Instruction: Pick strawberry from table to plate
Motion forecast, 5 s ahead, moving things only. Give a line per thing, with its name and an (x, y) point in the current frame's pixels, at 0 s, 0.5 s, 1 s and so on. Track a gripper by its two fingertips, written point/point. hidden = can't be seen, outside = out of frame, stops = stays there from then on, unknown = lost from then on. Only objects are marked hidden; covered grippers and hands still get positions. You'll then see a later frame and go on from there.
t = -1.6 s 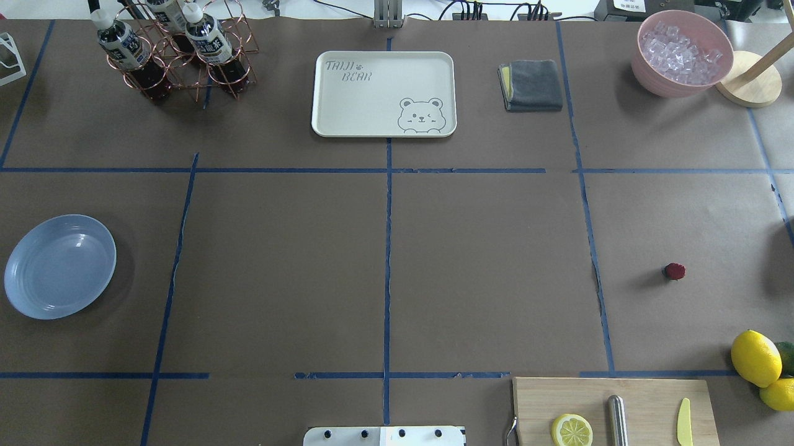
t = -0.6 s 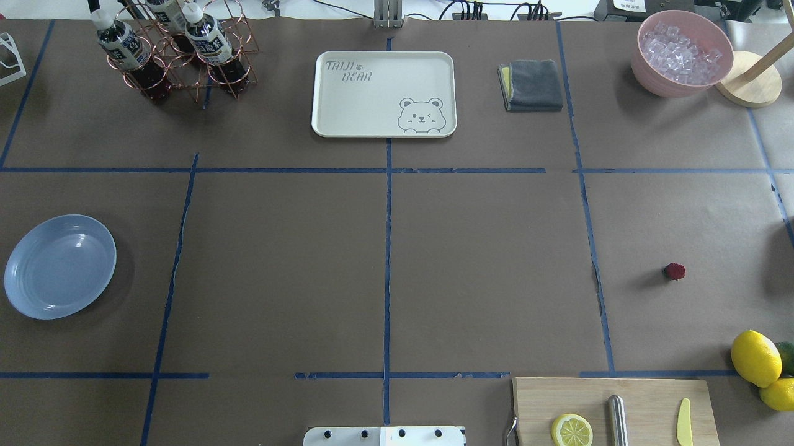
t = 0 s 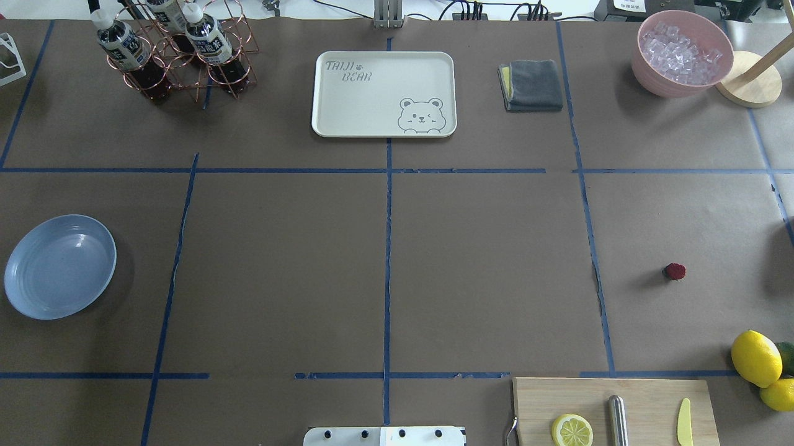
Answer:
blue plate: (61, 266) (66, 265) (72, 264) (90, 260) (210, 234) (341, 240) (399, 262) (399, 264) (391, 262) stops
robot's left gripper: outside outside/(10, 247) (6, 244)/(33, 256) (36, 247)/(38, 248) (128, 214)/(130, 214) (291, 246)/(293, 246) (351, 268)/(353, 268) (349, 268)/(351, 268) (340, 267)/(342, 267) (330, 266)/(349, 263) (324, 266)/(355, 261)
robot's right gripper: outside outside outside outside (785, 231)/outside (729, 237)/(765, 232) (721, 246)/(758, 242) (721, 246)/(758, 243) (714, 247)/(751, 242) (683, 265)/(725, 258) (668, 283)/(711, 275)

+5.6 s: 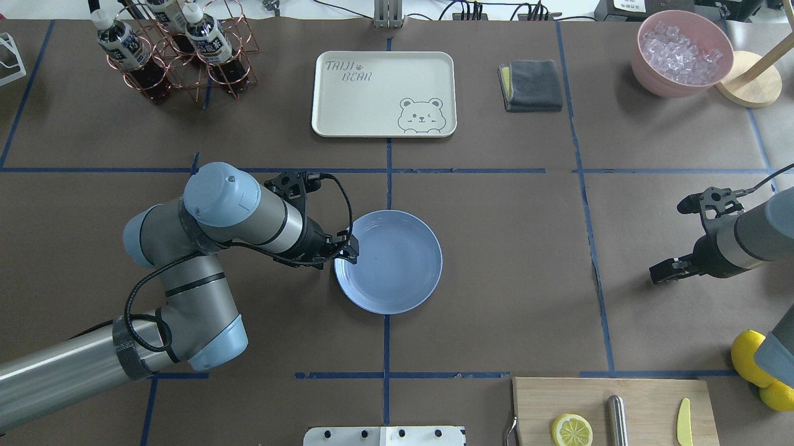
robot's left gripper: (324, 265)/(355, 260) (324, 265)/(356, 260) (325, 264)/(357, 259) (298, 259)/(330, 254) (224, 228)/(254, 225) (209, 223)/(242, 220) (209, 224)/(243, 220) (201, 224)/(234, 222) (99, 207)/(130, 216) outside outside
robot's right gripper: (657, 280)/(700, 271) (661, 278)/(692, 273) (654, 271)/(669, 269) (518, 273)/(533, 275) (388, 269)/(403, 274) (375, 263)/(390, 268) (379, 263)/(397, 269) (371, 251)/(415, 267) (505, 233)/(553, 243) (714, 186)/(764, 183) outside

